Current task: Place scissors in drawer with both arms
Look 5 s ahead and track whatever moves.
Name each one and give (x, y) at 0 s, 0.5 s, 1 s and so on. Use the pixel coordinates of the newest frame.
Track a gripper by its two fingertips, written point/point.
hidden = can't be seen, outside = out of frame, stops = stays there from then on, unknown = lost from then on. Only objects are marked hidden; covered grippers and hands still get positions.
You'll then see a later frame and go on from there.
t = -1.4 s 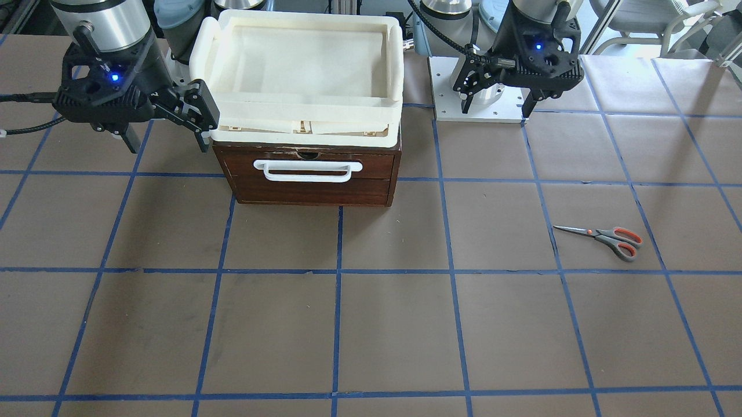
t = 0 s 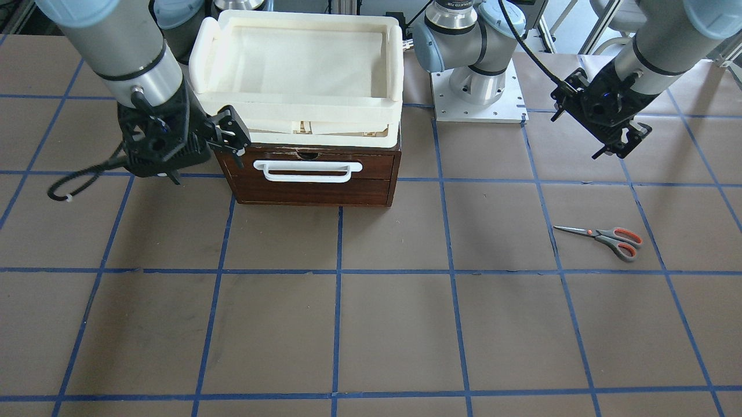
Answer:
wooden drawer with white handle: (310, 139) (310, 139) (310, 139) (310, 139) (310, 139) (310, 139) (310, 139) (309, 148) (309, 160) (308, 171) (308, 184)
robot's left gripper: (599, 160)/(568, 123) (622, 189)/(614, 149) (626, 223)/(622, 184) (624, 250)/(620, 212) (617, 252)/(617, 216) (611, 253)/(611, 217) (606, 253)/(607, 218) (602, 252)/(604, 221) (602, 252)/(604, 227) (601, 247)/(603, 232) (607, 246)/(609, 233)
robot's right gripper: (267, 177)/(216, 199) (299, 177)/(276, 220) (292, 185)/(291, 231) (301, 175)/(301, 221) (308, 173)/(309, 218) (306, 174)/(308, 218) (306, 174)/(308, 216) (307, 184)/(308, 212) (309, 196)/(309, 221) (306, 226)/(307, 251) (303, 247)/(304, 274)

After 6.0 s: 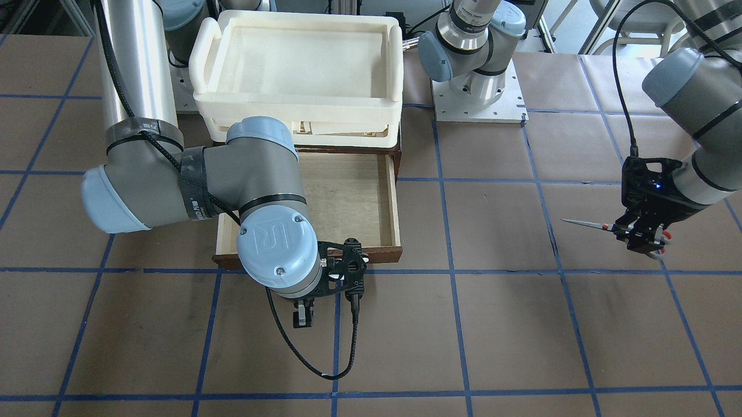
orange-handled scissors: (624, 232) (601, 223) (533, 210) (460, 195) (386, 181) (341, 187) (337, 196) (334, 204) stops
robot's left gripper: (615, 240)/(615, 225) (585, 229)/(584, 213) (523, 206)/(519, 189) (448, 189)/(442, 172) (374, 184)/(368, 167) (338, 195)/(333, 179) (332, 204)/(328, 188) (331, 206)/(327, 189) (333, 206)/(325, 173) (383, 197)/(364, 159) (470, 173)/(429, 143)
robot's right gripper: (307, 274)/(307, 301) (288, 254)/(279, 307) (244, 187)/(205, 232) (230, 142)/(169, 161) (230, 121)/(168, 129) (222, 120)/(161, 118) (208, 121)/(145, 115) stops

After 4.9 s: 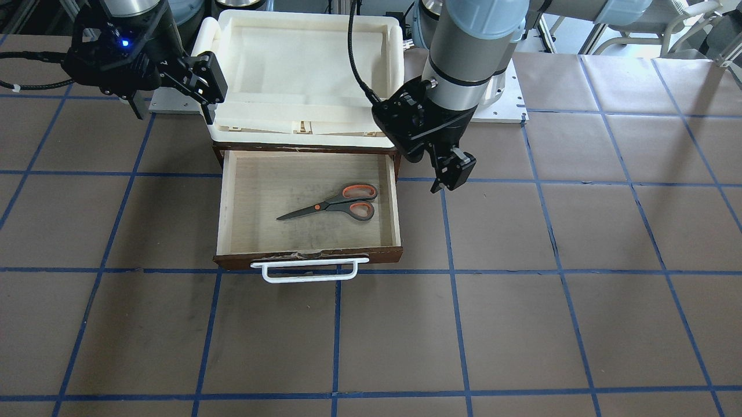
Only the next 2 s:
robot's left gripper: (452, 180)/(416, 148) (528, 152)/(476, 130) (521, 119)/(467, 106) (519, 110)/(466, 99) (521, 120)/(470, 110)

